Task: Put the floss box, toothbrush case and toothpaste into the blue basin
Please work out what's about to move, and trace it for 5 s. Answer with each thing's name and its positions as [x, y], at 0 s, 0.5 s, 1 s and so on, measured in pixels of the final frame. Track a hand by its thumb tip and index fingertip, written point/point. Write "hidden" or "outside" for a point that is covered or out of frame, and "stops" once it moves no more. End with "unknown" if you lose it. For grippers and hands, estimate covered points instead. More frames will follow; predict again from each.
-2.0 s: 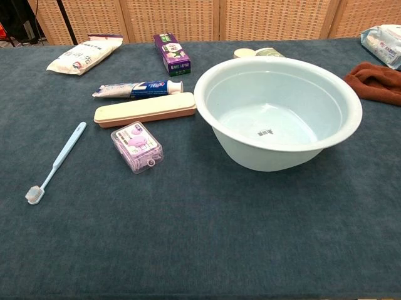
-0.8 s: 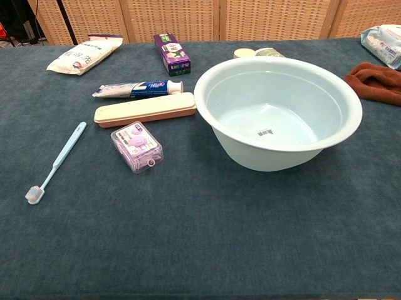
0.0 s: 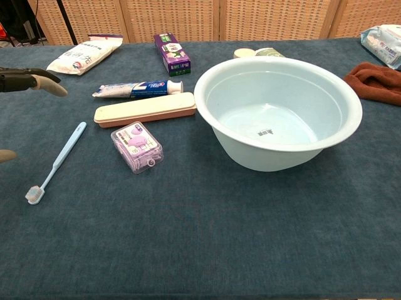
clear purple floss box: [137, 147] [137, 147] [137, 147] [137, 146] [137, 141] [133, 134] [117, 86] [184, 43] [248, 47] [254, 126] [258, 132]
left robot hand: [15, 154]/[66, 94] [73, 157]/[115, 111] [116, 158]/[153, 116] [127, 166]/[161, 128] [130, 159]/[156, 131] [128, 151]/[152, 122] [113, 103]/[137, 71] [179, 62]/[200, 22] [242, 61]/[263, 18] [241, 101]/[267, 53] [191, 99]/[223, 50]

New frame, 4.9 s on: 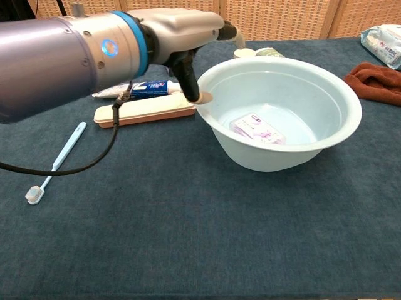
cream and pink toothbrush case: [145, 110] [145, 110] [145, 110] [145, 110] [145, 110] [145, 110] [145, 110] [147, 112] [151, 102] [138, 70] [138, 15]
left robot hand: [211, 97]/[242, 47] [110, 108]/[147, 61] [86, 119]/[116, 77] [113, 122]/[135, 83] [125, 121]/[142, 88] [129, 121]/[143, 91] [129, 126]/[143, 97] [135, 131]/[148, 101] [138, 117]/[150, 89] [126, 85]/[136, 56] [126, 33]/[136, 10]

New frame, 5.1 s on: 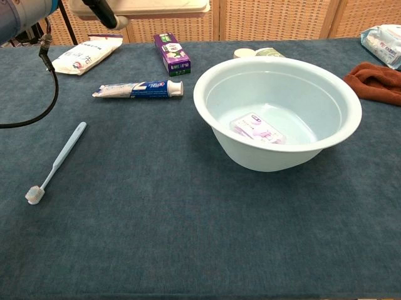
cream and pink toothbrush case: [139, 3] [238, 16] [269, 64] [279, 97] [271, 111] stops
left robot hand: [127, 21]/[137, 0] [217, 41]/[232, 0] [247, 85]/[260, 46] [263, 109]/[274, 74] [232, 104]/[250, 52] [136, 90]/[163, 33] [63, 104]/[96, 41] outside outside outside [0, 169]/[14, 100]
right robot hand: outside outside outside outside outside outside outside outside outside [400, 184]/[397, 99] [400, 163]/[392, 77]

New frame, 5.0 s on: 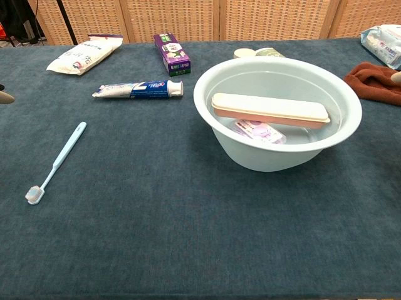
clear purple floss box: [258, 132] [258, 132] [258, 132] [254, 133] [243, 135] [229, 138] [216, 141] [198, 142] [183, 145] [171, 149] [166, 153]
cream and pink toothbrush case: [271, 111] [271, 111] [271, 111] [267, 111] [256, 113] [242, 114] [231, 118] [216, 121] [201, 123] [190, 127] [183, 129]
light blue basin: [278, 112] [278, 112] [278, 112] [274, 113] [261, 115] [245, 116] [233, 119] [215, 121] [198, 123] [186, 127] [179, 130]
left robot hand: [0, 169]/[14, 100] [0, 175]/[19, 106] [0, 180]/[25, 111] [0, 186]/[30, 117] [0, 192]/[34, 122] [0, 195]/[36, 125] [0, 196]/[36, 126] [0, 195]/[33, 124] [0, 193]/[31, 122] stops
right robot hand: [400, 163]/[392, 77] [392, 164]/[366, 81] [373, 165]/[349, 85] [356, 164]/[336, 87] [341, 170]/[321, 91] [328, 178]/[306, 93] [315, 192]/[293, 103] [300, 202]/[277, 109] [283, 212]/[260, 115] [273, 218]/[249, 119] [269, 218]/[245, 119]

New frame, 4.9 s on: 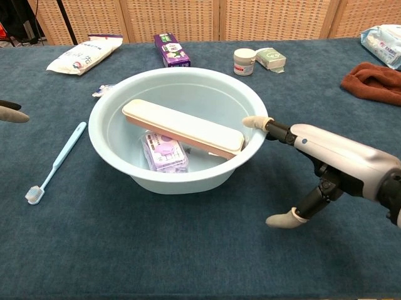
left robot hand: [0, 191]/[28, 119] [0, 193]/[31, 122] [0, 193]/[31, 121] [0, 188]/[28, 116] [0, 184]/[27, 110] [0, 186]/[29, 111] [19, 150]/[47, 81] [58, 113]/[80, 60] [94, 96]/[110, 54] [114, 94]/[128, 62] [122, 96]/[139, 71]
right robot hand: [267, 221]/[243, 121] [276, 204]/[253, 110] [289, 181]/[268, 89] [350, 129]/[326, 28] outside outside outside outside outside outside outside

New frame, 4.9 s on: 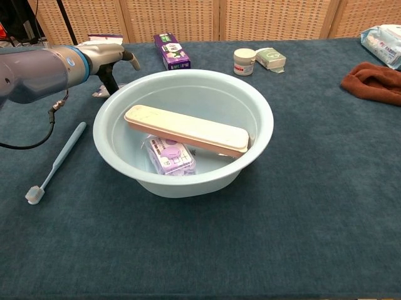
blue and white toothpaste tube: [139, 89] [139, 89] [138, 87] [129, 72] [127, 38] [149, 11] [218, 76] [216, 102] [216, 124] stops
left robot hand: [122, 96]/[138, 69] [126, 97]/[141, 76] [127, 94]/[141, 78] [125, 79]/[132, 63] [124, 46]/[126, 27] [144, 19]/[148, 0] [209, 88]/[219, 63] [202, 110]/[223, 75] [196, 124]/[225, 78] [135, 89]/[165, 27] [39, 92]/[57, 16]

